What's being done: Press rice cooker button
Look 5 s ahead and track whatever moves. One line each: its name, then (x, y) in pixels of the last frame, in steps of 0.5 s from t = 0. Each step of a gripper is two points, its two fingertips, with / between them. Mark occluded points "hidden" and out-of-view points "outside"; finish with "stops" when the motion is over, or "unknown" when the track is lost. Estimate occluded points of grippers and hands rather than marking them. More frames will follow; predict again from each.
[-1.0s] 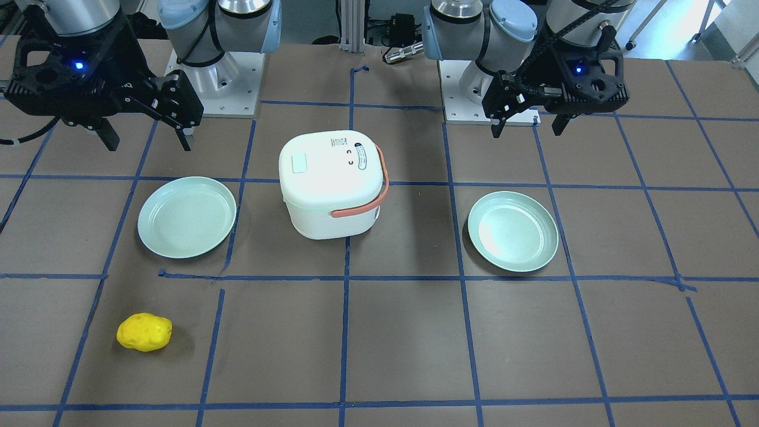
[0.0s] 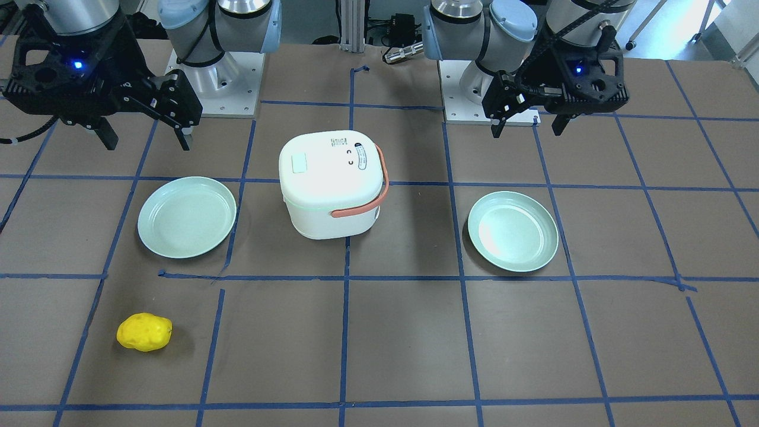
white rice cooker lid: (331, 168) (331, 168) (331, 168) (331, 168) (331, 168) (331, 168) (331, 168) (331, 167) (332, 165) (346, 153) (361, 141)
robot's right gripper: (185, 147)/(117, 145) (187, 146)/(118, 145) (188, 146)/(122, 144) (232, 141)/(206, 140) (279, 147)/(279, 147) (293, 163)/(293, 163) (295, 164)/(295, 164) (295, 163)/(295, 163) (295, 165)/(287, 165) (266, 155)/(212, 151) (192, 150)/(128, 144)

